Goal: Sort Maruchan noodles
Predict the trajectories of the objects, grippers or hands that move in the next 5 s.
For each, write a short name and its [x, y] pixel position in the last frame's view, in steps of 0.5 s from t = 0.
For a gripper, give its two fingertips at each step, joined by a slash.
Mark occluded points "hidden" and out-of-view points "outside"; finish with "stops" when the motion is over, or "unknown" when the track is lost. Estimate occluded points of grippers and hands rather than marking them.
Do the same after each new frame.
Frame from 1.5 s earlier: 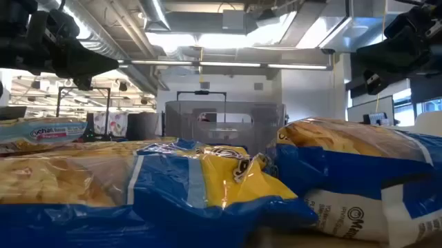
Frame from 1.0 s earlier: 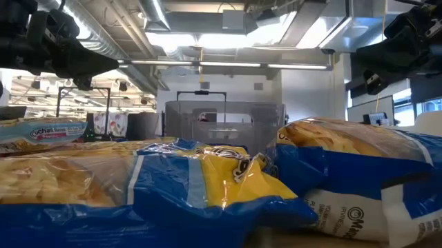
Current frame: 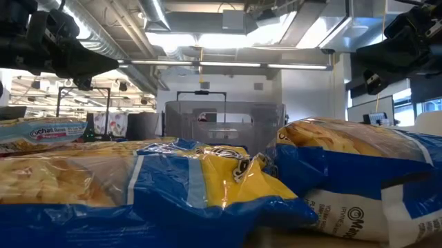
blue and yellow ramen packet: [138, 195] [138, 195] [138, 195] [138, 195] [138, 195] [138, 195] [138, 195] [138, 195] [138, 195] [149, 189] [148, 158]
blue and yellow ramen packet: [373, 180] [373, 180] [373, 180] [373, 180] [373, 180] [373, 180] [373, 180] [373, 180] [373, 180] [381, 180] [385, 180]
left gripper: [118, 63]/[118, 65] [118, 48]/[118, 50] [119, 32]/[118, 35] [119, 20]/[118, 23] outside outside [166, 32]/[168, 60] [169, 37]/[174, 75] [156, 117]/[159, 123] [148, 144]/[150, 141] [138, 134]/[141, 134]
right gripper: [357, 51]/[351, 56] [355, 52]/[350, 58] [352, 53]/[348, 59] [350, 54]/[348, 60] [352, 53]/[349, 58] [364, 48]/[358, 56] stops

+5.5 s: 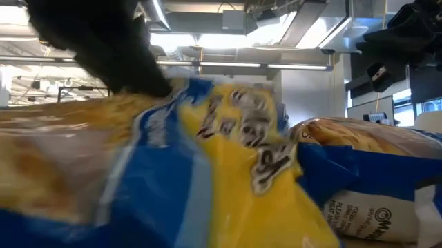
blue and yellow ramen packet: [156, 176] [184, 128] [234, 50] [266, 19] [276, 16] [276, 10] [272, 18] [268, 26] [257, 44] [242, 55] [237, 52]
blue and yellow ramen packet: [385, 180] [378, 178] [373, 169] stops
left gripper: [168, 92]/[166, 93] [199, 48]/[196, 50] outside outside outside outside outside outside [220, 12]/[215, 11] [185, 44]/[179, 43] [171, 69]/[166, 73]
right gripper: [363, 37]/[356, 46] [372, 25]/[350, 59] [364, 33]/[340, 66] [352, 31]/[329, 67] [324, 15]/[306, 56] [318, 1]/[301, 28] [302, 12]/[293, 30] [286, 22]/[286, 32] [266, 44]/[270, 47] [250, 57]/[253, 57] [243, 53]/[247, 53]

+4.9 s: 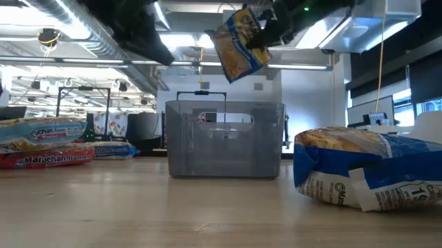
blue and yellow ramen packet: [240, 45] [229, 73] [230, 111] [230, 112] [228, 126] [226, 137] [225, 141] stops
left gripper: [172, 61]/[167, 64] [169, 94]/[164, 97] [185, 121]/[175, 125] [188, 131]/[178, 134] [187, 132]/[178, 135] [186, 132]/[178, 135] [186, 132]/[178, 135] [186, 132]/[178, 135] [189, 109]/[178, 111] [207, 49]/[202, 61] [265, 85]/[251, 97]
right gripper: [247, 46]/[250, 46] [235, 70]/[238, 70] [238, 112]/[240, 112] [237, 114]/[240, 113] [239, 124]/[241, 122] [238, 129]/[240, 128] [233, 130]/[238, 126] [232, 120]/[238, 116] [256, 80]/[260, 61] [304, 64]/[302, 39] outside

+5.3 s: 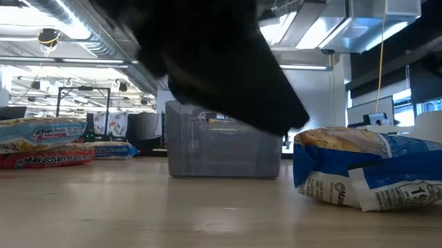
blue and yellow ramen packet: [373, 169] [373, 169] [362, 167] [355, 164] [358, 161] [358, 159] [364, 156] [374, 155] [359, 147] [356, 132] [353, 117]
left gripper: [306, 121]/[284, 133] [340, 140]/[311, 152] [353, 126]/[325, 138] [364, 124]/[333, 136] [363, 153]/[323, 161] [361, 152]/[323, 160] [362, 152]/[324, 161] [362, 150]/[325, 160] [361, 152]/[326, 160] [322, 99]/[295, 118] [283, 46]/[264, 75]
right gripper: outside [412, 139]/[392, 101] [388, 117]/[376, 79] [370, 100]/[366, 64] [374, 113]/[371, 90] [370, 127]/[364, 119] [373, 124]/[364, 116] [389, 114]/[377, 110] [373, 104]/[370, 105] [359, 99]/[360, 99] [346, 94]/[349, 92]

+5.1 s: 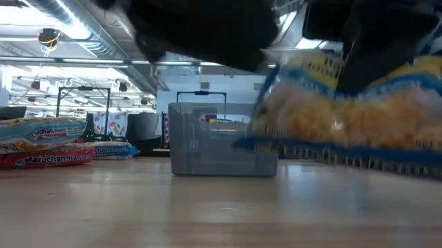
blue and yellow ramen packet: [352, 114] [275, 68] [239, 48] [235, 72] [234, 104] [233, 116] [233, 118] [231, 122] [228, 132] [227, 139] [227, 141]
left gripper: [275, 36]/[258, 67] [191, 60]/[184, 75] [164, 81]/[161, 89] [170, 89]/[167, 98] [172, 90]/[169, 99] [172, 90]/[170, 99] [173, 90]/[170, 99] [174, 89]/[170, 98] stops
right gripper: [343, 93]/[347, 90] [272, 59]/[276, 58] [237, 47]/[241, 46] [233, 72]/[236, 71] [234, 104]/[237, 103] [235, 115]/[238, 114] [235, 116]/[238, 115] [237, 120]/[239, 118] [238, 127]/[241, 125] [237, 131]/[239, 129] [234, 129]/[238, 126]

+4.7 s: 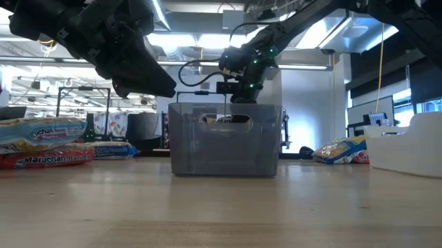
blue and yellow ramen packet: [341, 150] [341, 150] [341, 150] [341, 150] [341, 150] [341, 150] [336, 150] [328, 151] [331, 153] [373, 160] [396, 164]
left gripper: [175, 86]/[172, 95] [175, 85]/[172, 95] [176, 82]/[173, 92] [175, 81]/[173, 91] [175, 81]/[173, 91] [176, 86]/[173, 95] [176, 87]/[173, 96] [176, 87]/[173, 96] [160, 74]/[158, 87] outside outside
right gripper: [235, 132]/[238, 130] [233, 127]/[238, 123] [231, 126]/[236, 123] [243, 96]/[249, 91] [286, 103]/[289, 96] [320, 126]/[322, 121] [328, 139]/[331, 136] [319, 146]/[322, 144] [323, 150]/[327, 146] [367, 150]/[369, 145] [407, 159]/[407, 152]

